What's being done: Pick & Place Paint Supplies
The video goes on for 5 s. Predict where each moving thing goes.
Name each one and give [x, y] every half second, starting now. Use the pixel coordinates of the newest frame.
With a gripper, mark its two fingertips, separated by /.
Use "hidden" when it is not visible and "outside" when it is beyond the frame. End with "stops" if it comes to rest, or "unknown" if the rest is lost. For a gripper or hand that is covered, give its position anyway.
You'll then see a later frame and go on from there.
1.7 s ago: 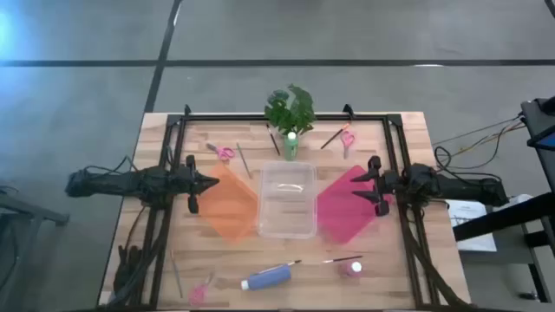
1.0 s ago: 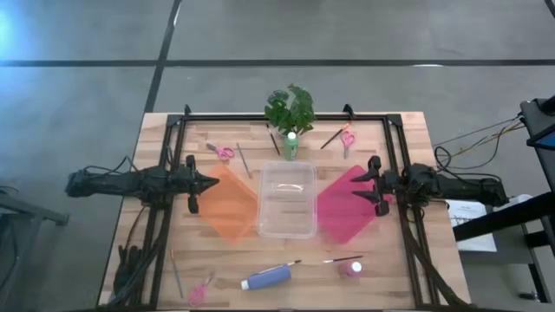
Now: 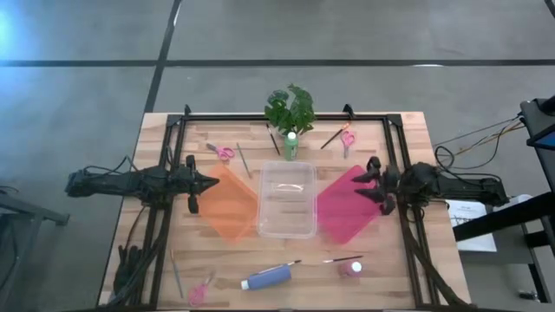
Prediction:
robot's left gripper: [219, 181]/[220, 182] [220, 181]/[220, 182] [219, 180]/[219, 181] [208, 165]/[208, 165] [188, 152]/[188, 152] [192, 119]/[195, 133] [211, 111]/[217, 128] [215, 118]/[221, 135] [220, 125]/[224, 143] [236, 142]/[238, 160] [238, 145]/[240, 163]
robot's right gripper: [355, 188]/[352, 180] [352, 181]/[348, 186] [427, 131]/[415, 126] [366, 133]/[361, 127] [345, 134]/[345, 125] [342, 177]/[343, 170] [365, 264]/[365, 254] [364, 290]/[364, 276] [356, 277]/[357, 264] stops

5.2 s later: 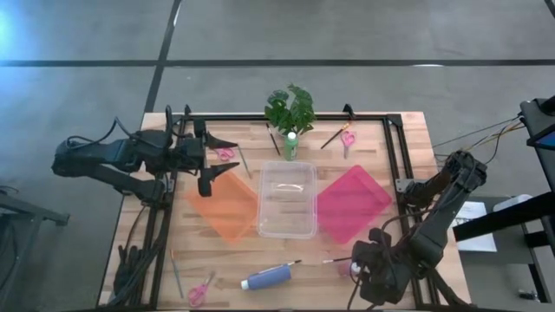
pink paint bottle: [350, 269] [350, 269] [350, 269] [350, 269] [350, 269] [350, 269] [344, 264] [331, 252] [305, 205] [301, 180] hidden
robot's right gripper: [357, 276]/[359, 264] [357, 275]/[359, 263] [354, 278]/[358, 258] [355, 275]/[359, 255] [354, 275]/[357, 256] [354, 273]/[357, 259] [352, 272]/[353, 265] [338, 254]/[339, 247] [312, 195]/[314, 188] [303, 175]/[305, 169] [293, 176]/[296, 171]

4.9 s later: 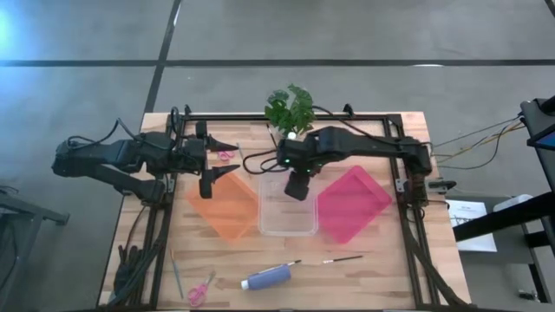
robot's right gripper: [295, 178]/[297, 172] [292, 173]/[296, 168] [293, 174]/[298, 169] [294, 178]/[300, 172] [294, 175]/[301, 168] [300, 168]/[310, 160] [296, 153]/[307, 150] [284, 142]/[295, 140] [283, 138]/[294, 134] stops

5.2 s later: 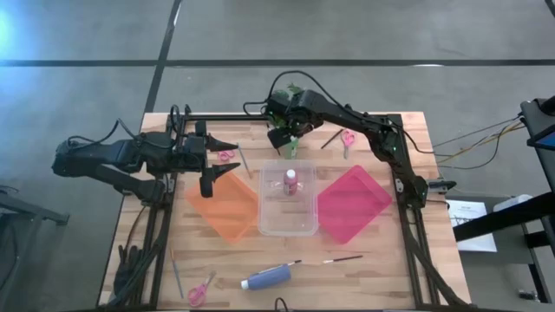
green paint bottle: [290, 146] [290, 146] [296, 148] [301, 149] [302, 163] [300, 188] [297, 200] hidden hidden hidden hidden
robot's right gripper: [287, 139]/[298, 134] [287, 140]/[296, 136] [290, 140]/[295, 138] [300, 139]/[305, 136] [312, 154]/[318, 151] [312, 180]/[318, 176] [303, 188]/[308, 184] [297, 191]/[302, 187] [298, 193]/[303, 188] [295, 196]/[300, 191] [292, 196]/[297, 191]

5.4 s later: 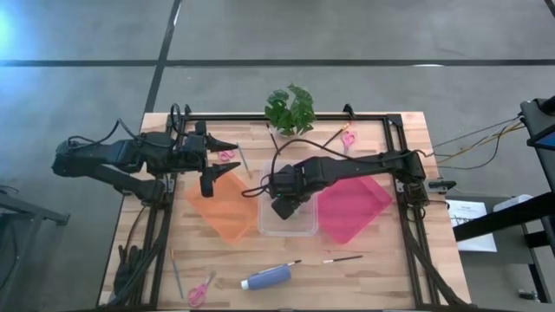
robot's left gripper: [238, 146]/[241, 162] [238, 146]/[241, 163] [238, 146]/[241, 163] [238, 147]/[241, 163] [238, 147]/[241, 163] [237, 181]/[233, 196] [207, 261]/[197, 277] [227, 291]/[221, 308] [246, 279]/[248, 294] stops
robot's right gripper: [292, 199]/[296, 195] [291, 199]/[296, 195] [290, 198]/[295, 194] [286, 199]/[296, 191] [285, 188]/[297, 180] [298, 178]/[309, 169] [311, 174]/[321, 164] [316, 187]/[324, 175] [335, 192]/[339, 178] [349, 195]/[350, 179] [350, 193]/[352, 178]

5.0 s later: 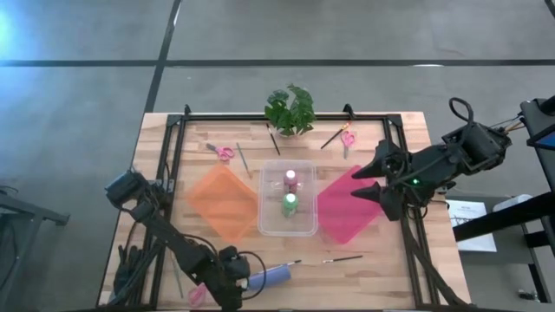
blue paint bottle: [267, 277] [267, 277] [265, 277] [252, 272] [238, 267] [225, 262] [211, 273] [215, 283] [215, 287] stops
robot's left gripper: [245, 277]/[246, 292] [247, 279]/[249, 293] [244, 285]/[245, 292] [231, 282]/[232, 290] [206, 257]/[206, 265] [198, 261]/[200, 268] [190, 274]/[196, 280] [201, 285]/[207, 291] [199, 291]/[205, 296] [197, 290]/[203, 295] [199, 291]/[209, 299]
robot's right gripper: [350, 193]/[352, 178] [350, 191]/[352, 176] [349, 189]/[352, 174] [349, 188]/[351, 173] [348, 185]/[350, 170] [349, 183]/[352, 167] [347, 184]/[351, 169] [348, 183]/[351, 168] stops

